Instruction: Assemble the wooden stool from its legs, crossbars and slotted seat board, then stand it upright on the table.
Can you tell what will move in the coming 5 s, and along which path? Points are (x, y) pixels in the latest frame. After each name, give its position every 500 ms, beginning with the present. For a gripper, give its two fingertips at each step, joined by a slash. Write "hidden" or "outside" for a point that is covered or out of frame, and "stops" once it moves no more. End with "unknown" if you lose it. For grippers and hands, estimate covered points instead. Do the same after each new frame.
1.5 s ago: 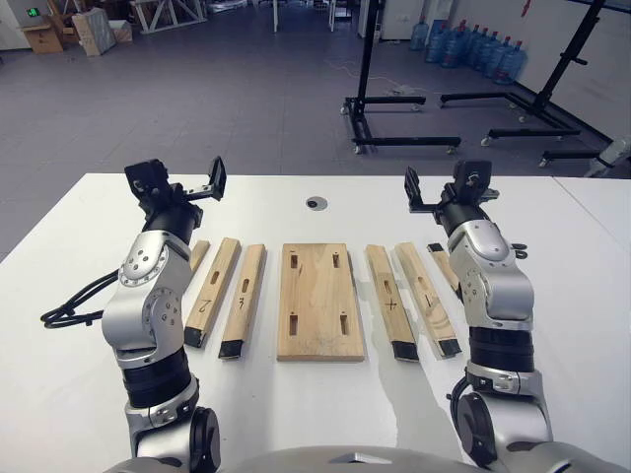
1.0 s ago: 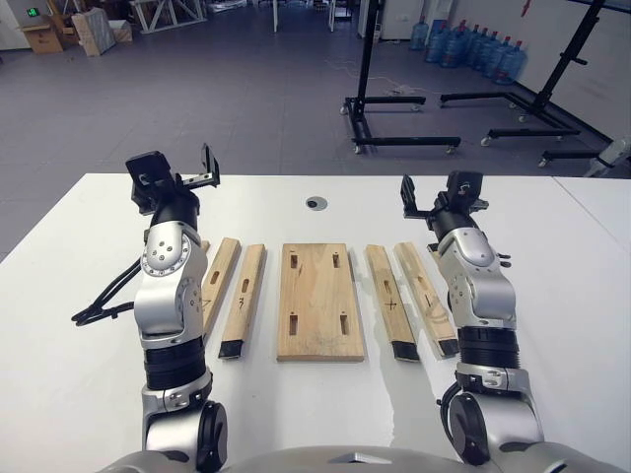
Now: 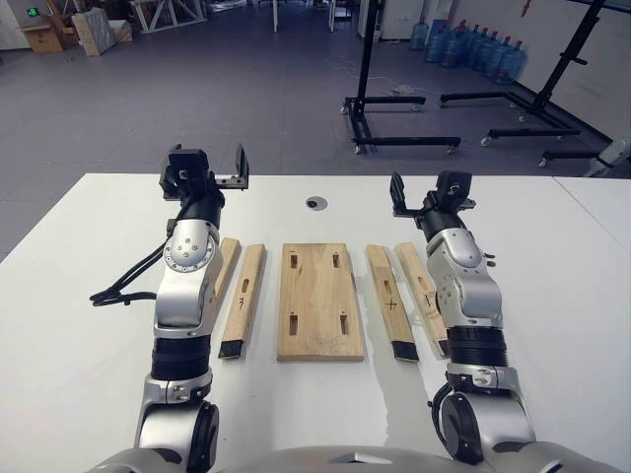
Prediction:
short wooden crossbar with black ends: hidden hidden hidden (448, 271) (446, 271) (463, 262) (318, 197) (293, 211) (290, 214) (287, 215) (286, 219)
left gripper: (241, 144)/(179, 145) (230, 158)/(170, 160) (219, 171)/(160, 175) (212, 180)/(155, 185) (214, 181)/(157, 185) (227, 177)/(176, 185) (290, 155)/(276, 158) (299, 166)/(287, 167) (300, 176)/(288, 178) (291, 184)/(281, 186) (289, 192)/(280, 194)
right gripper: (394, 171)/(450, 174) (411, 210)/(462, 209) (428, 248)/(475, 243) (439, 273)/(477, 265) (441, 277)/(463, 270) (461, 270)/(479, 264) (317, 211)/(330, 198) (294, 226)/(305, 212) (291, 230)/(302, 216) (289, 229)/(301, 215) (287, 239)/(303, 223)

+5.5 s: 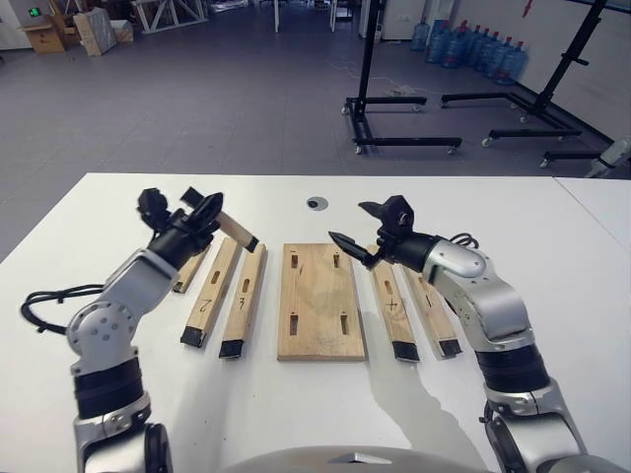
short wooden crossbar with black ends: (222, 221) (180, 242) (185, 247) (190, 251) (194, 255) (197, 257) stops
left gripper: (222, 193)/(213, 195) (182, 217)/(173, 221) (188, 221)/(178, 225) (193, 225)/(183, 228) (198, 230)/(188, 233) (203, 234)/(192, 236) (212, 249)/(197, 251) (204, 236)/(183, 239) (172, 156)/(146, 158) (184, 150)/(157, 151) (199, 149)/(173, 150)
right gripper: (328, 233)/(358, 204) (323, 239)/(358, 224) (321, 242)/(355, 226) (318, 245)/(352, 228) (315, 248)/(349, 230) stops

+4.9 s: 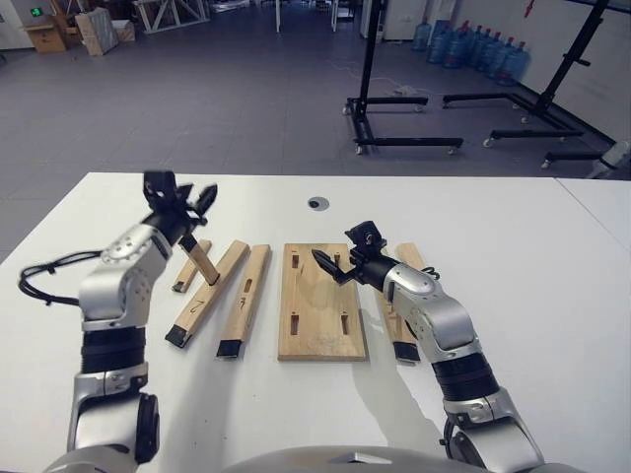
short wooden crossbar with black ends: (199, 259) (199, 259) (199, 259) (199, 259) (199, 259) (199, 259) (198, 251) (199, 210) (240, 180) (281, 151) (285, 156)
wooden leg marked 2: (207, 293) (207, 293) (207, 293) (207, 293) (207, 293) (207, 293) (207, 284) (217, 244) (277, 210) (336, 176) (339, 180)
left gripper: (216, 184)/(192, 184) (132, 8)/(94, 12) (192, 213)/(152, 199) (218, 289)/(179, 274) (220, 307)/(183, 296) (216, 308)/(187, 298) (214, 296)/(192, 289) (223, 259)/(201, 253) (275, 236)/(258, 231) (328, 212)/(314, 209) (332, 216)/(318, 213)
right gripper: (312, 249)/(345, 232) (318, 247)/(352, 231) (351, 247)/(387, 232) (348, 249)/(383, 234) (341, 249)/(376, 235) (337, 251)/(371, 235) (334, 249)/(369, 234) (336, 237)/(365, 226) (346, 174)/(350, 185) (356, 111)/(335, 144) (339, 107)/(325, 134)

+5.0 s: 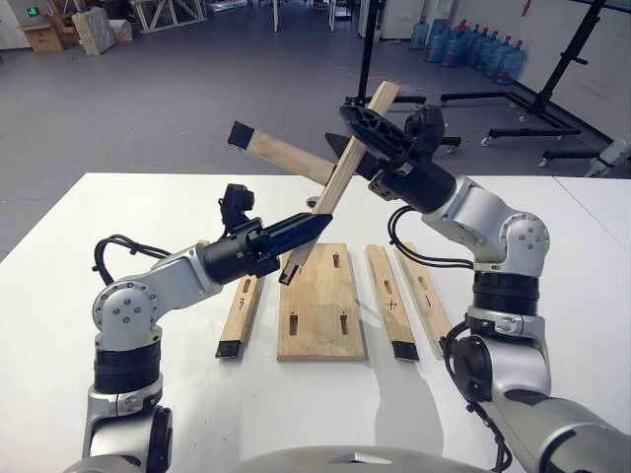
short wooden crossbar with black ends: (285, 156) (304, 162) (322, 169) (325, 176) (315, 206) (318, 212) (318, 213) (317, 219) (317, 222) stops
wooden leg marked 2: (339, 180) (353, 180) (366, 180) (370, 181) (361, 206) (362, 211) (363, 212) (360, 216) (358, 222) (360, 224) (363, 227)
slotted wooden seat board: (318, 302) (318, 302) (318, 302) (318, 302) (318, 302) (318, 302) (318, 302) (317, 302) (307, 307) (304, 308) (303, 309)
left gripper: (332, 216)/(318, 213) (317, 220)/(296, 216) (303, 223)/(274, 219) (295, 228)/(261, 223) (300, 235)/(266, 230) (302, 235)/(268, 230) (303, 236)/(270, 230) (306, 237)/(273, 231) (309, 238)/(276, 233) stops
right gripper: (339, 107)/(325, 134) (344, 128)/(340, 145) (350, 148)/(355, 155) (348, 166)/(357, 163) (337, 202)/(339, 184) (338, 208)/(341, 189) (339, 210)/(341, 191) (336, 216)/(338, 197) (335, 220)/(338, 204) (332, 237)/(339, 219) (328, 258)/(340, 236)

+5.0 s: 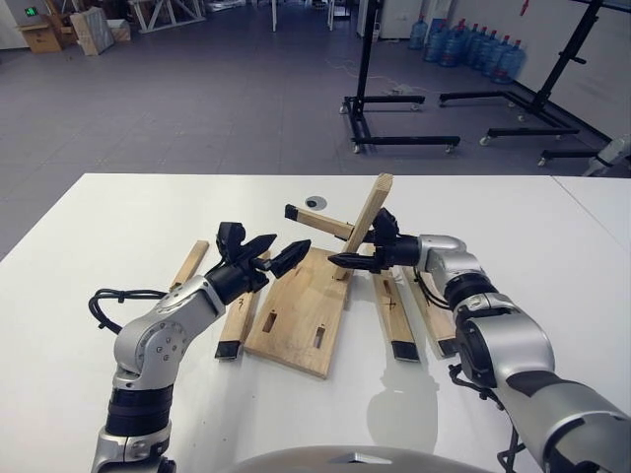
wooden leg marked 1: (427, 299) (427, 299) (427, 299) (431, 282) (434, 265) (452, 131) (376, 158) (321, 195) (305, 206) (300, 209) (297, 221)
left gripper: (311, 240)/(277, 235) (249, 230)/(213, 233) (173, 242)/(134, 269) (175, 230)/(137, 256) (178, 218)/(140, 244) (217, 180)/(185, 189) (258, 164)/(238, 171) (299, 147)/(299, 170) (309, 141)/(313, 170) (313, 159)/(313, 175) (302, 168)/(302, 181)
right gripper: (328, 258)/(340, 236) (402, 249)/(425, 227) (414, 307)/(455, 301) (420, 293)/(453, 288) (426, 278)/(452, 275) (444, 168)/(461, 166) (389, 206)/(401, 193) (338, 240)/(351, 225) (322, 249)/(335, 235) (317, 250)/(331, 236) (314, 261)/(323, 242)

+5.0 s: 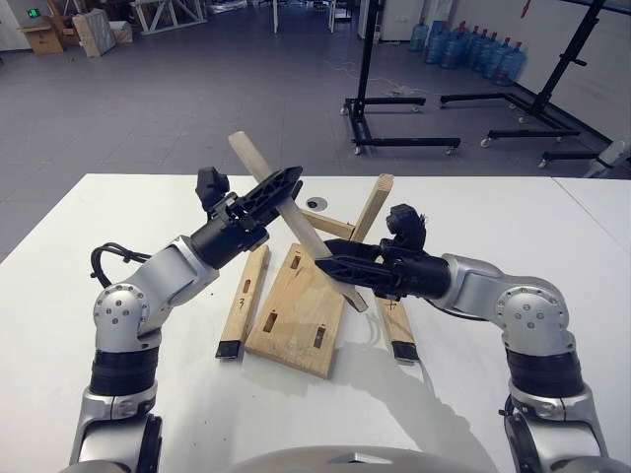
short wooden crossbar with black ends: (320, 224) (320, 224) (321, 223) (323, 223) (325, 222) (333, 222) stops
wooden leg marked 2: (364, 227) (364, 227) (364, 227) (366, 226) (368, 224) (376, 214) stops
wooden leg marked 1: (297, 221) (246, 202) (217, 188) (219, 191) (223, 194) (226, 195) (230, 195) (241, 200) (252, 205) (259, 202) (275, 218)
slotted wooden seat board: (303, 309) (303, 309) (303, 309) (305, 309) (314, 308) (341, 308) (348, 308) stops
left gripper: (302, 168)/(302, 181) (263, 165)/(255, 172) (246, 164)/(231, 161) (246, 168)/(231, 165) (249, 170)/(234, 167) (253, 171)/(237, 168) (256, 172)/(242, 169) (264, 179)/(252, 174) (272, 186)/(262, 180) (276, 178)/(268, 174) (291, 197)/(283, 191)
right gripper: (314, 261)/(323, 242) (379, 296)/(377, 251) (300, 317)/(308, 259) (291, 339)/(290, 282) (305, 348)/(297, 290) (353, 349)/(335, 293) (365, 341)/(350, 285) (356, 305)/(357, 256) (347, 269)/(364, 227) (336, 267)/(357, 227) (332, 271)/(353, 232)

